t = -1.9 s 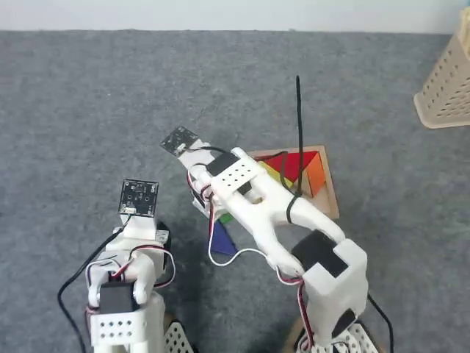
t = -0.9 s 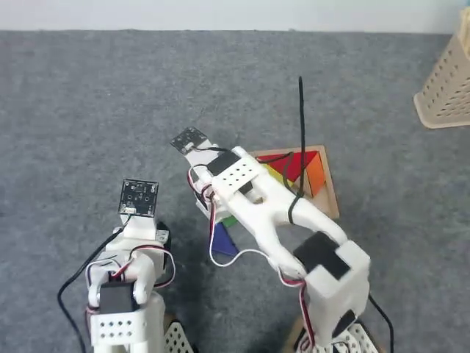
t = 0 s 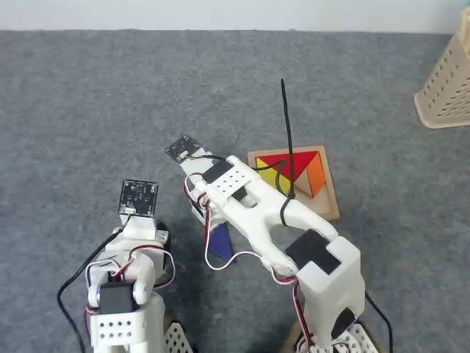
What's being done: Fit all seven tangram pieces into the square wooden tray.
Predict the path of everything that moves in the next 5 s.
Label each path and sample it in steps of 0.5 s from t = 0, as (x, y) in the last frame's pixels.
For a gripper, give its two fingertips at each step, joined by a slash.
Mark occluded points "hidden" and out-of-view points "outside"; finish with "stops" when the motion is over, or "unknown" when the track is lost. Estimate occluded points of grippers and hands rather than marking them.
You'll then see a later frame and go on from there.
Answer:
left gripper: (140, 229)/(160, 223) (140, 229)/(160, 223) (140, 229)/(160, 223) (140, 229)/(160, 223) (140, 229)/(160, 223) (140, 229)/(160, 223) (140, 229)/(160, 223) (140, 229)/(160, 223) (138, 229)/(159, 223) (145, 204)/(167, 205) (153, 178)/(176, 187)
right gripper: (211, 213)/(230, 199) (221, 198)/(241, 185) (251, 196)/(269, 181) (277, 204)/(293, 187) (288, 207)/(305, 190) (297, 206)/(315, 190) (285, 202)/(305, 189) (287, 186)/(311, 174) (323, 197)/(347, 189) (336, 223)/(360, 215) (350, 249)/(373, 242)

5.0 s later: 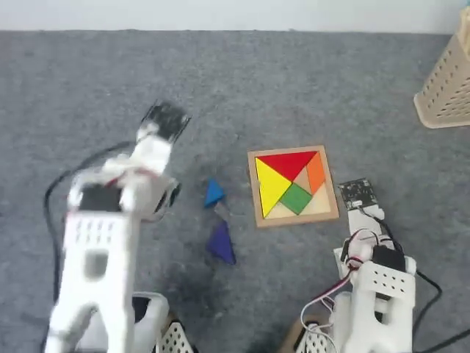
left gripper: (153, 178)/(176, 187) (172, 180)/(196, 191) (191, 182)/(215, 195) (206, 184)/(231, 199) (208, 186)/(231, 202) (206, 186)/(224, 198) (210, 180)/(224, 189) (228, 173)/(240, 184) (249, 182)/(260, 194) (271, 191)/(279, 205) (273, 187)/(282, 201)

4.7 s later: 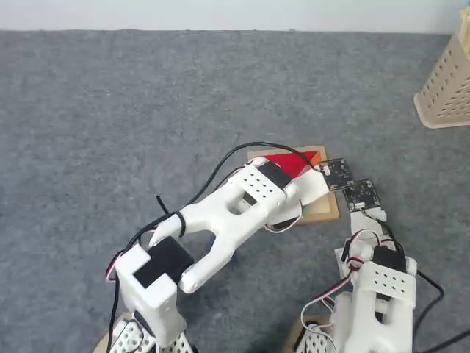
small blue triangle: hidden hidden hidden hidden hidden hidden (278, 199) (279, 204) (280, 212) stops
left gripper: (279, 194)/(286, 209) (269, 183)/(279, 195) (272, 185)/(281, 199) (276, 190)/(285, 204) (274, 186)/(283, 202) (269, 182)/(280, 198) (263, 178)/(276, 193) (263, 179)/(277, 194) (268, 184)/(280, 199) (164, 155)/(183, 160) (93, 212)/(112, 213)
right gripper: (350, 249)/(374, 243) (353, 249)/(377, 245) (363, 253)/(387, 251) (372, 257)/(396, 258) (372, 257)/(396, 258) (372, 257)/(396, 258) (372, 257)/(396, 258) (372, 257)/(396, 258) (372, 257)/(396, 258) (369, 257)/(393, 257) (358, 242)/(382, 233)

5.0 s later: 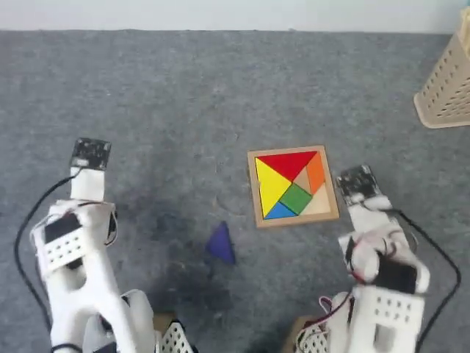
purple triangle: (222, 244) (222, 244) hidden hidden hidden hidden (236, 233) (273, 227) (311, 220) (320, 209) (319, 205)
left gripper: (93, 212)/(112, 213) (41, 214)/(62, 213) outside outside outside outside outside outside (131, 212)/(151, 215) (140, 214)/(159, 217) (142, 215)/(161, 218)
right gripper: (358, 242)/(382, 233) (243, 229)/(261, 211) (210, 246)/(229, 227) (200, 248)/(220, 229) (201, 242)/(222, 226) (212, 235)/(231, 221) (226, 227)/(242, 215) (269, 218)/(285, 211) (312, 208)/(328, 206) (317, 198)/(334, 203) (315, 196)/(332, 202)

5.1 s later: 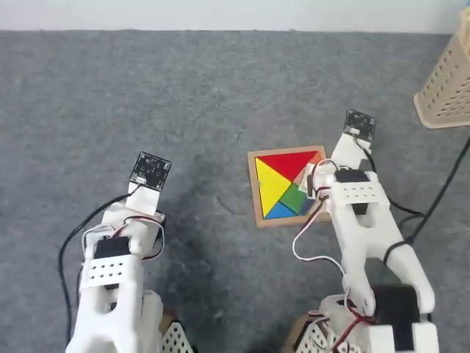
purple triangle: (318, 204) (318, 207) (319, 210) (319, 212) (322, 219) (323, 222) (325, 227) (324, 225) (323, 212) (323, 199) (323, 194)
right gripper: (314, 196)/(331, 201) (317, 196)/(336, 201) (324, 196)/(343, 202) (317, 202)/(336, 203) (316, 206)/(335, 206) (316, 207)/(335, 206) (331, 206)/(348, 204) (325, 232)/(339, 227) (326, 217)/(340, 213) (328, 202)/(341, 199) (333, 181)/(346, 179)

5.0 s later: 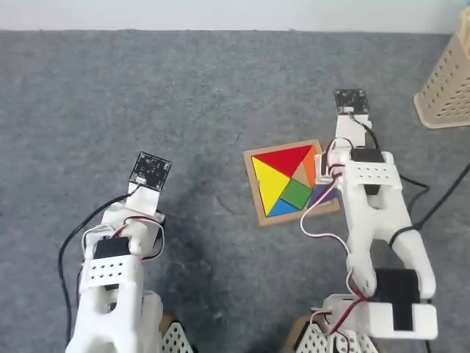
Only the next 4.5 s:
green square piece: (296, 194) (296, 194) (296, 194) (294, 195) (290, 196) (272, 197) stops
small blue triangle: (282, 209) (282, 209) (282, 209) (279, 209) (275, 210) (253, 207) stops
purple triangle: (323, 194) (322, 196) (321, 197) (318, 198) (314, 200) (295, 204) stops
square wooden tray: (291, 182) (291, 182) (291, 182) (289, 182) (285, 183) (272, 184) stops
large red triangle: (285, 160) (285, 160) (285, 160) (284, 160) (282, 161) (273, 162) stops
large yellow triangle: (269, 183) (269, 183) (269, 183) (268, 183) (264, 183) (251, 180) stops
orange parallelogram: (312, 167) (312, 167) (312, 167) (311, 168) (309, 170) (297, 175) stops
small tan triangle: (301, 175) (301, 175) (301, 175) (299, 176) (297, 177) (283, 181) stops
left gripper: (142, 215)/(162, 218) (142, 215)/(162, 218) (142, 215)/(162, 218) (142, 215)/(162, 218) (142, 215)/(162, 218) (142, 216)/(162, 219) (140, 214)/(159, 215) (127, 200)/(148, 195) (131, 210)/(152, 204) (139, 226)/(161, 220)
right gripper: (333, 181)/(346, 179) (331, 186)/(343, 185) (332, 186)/(345, 185) (333, 188)/(346, 188) (333, 193)/(345, 193) (320, 197)/(333, 196) (333, 208)/(346, 208) (331, 223)/(345, 221) (327, 234)/(344, 231) (323, 244)/(342, 239)

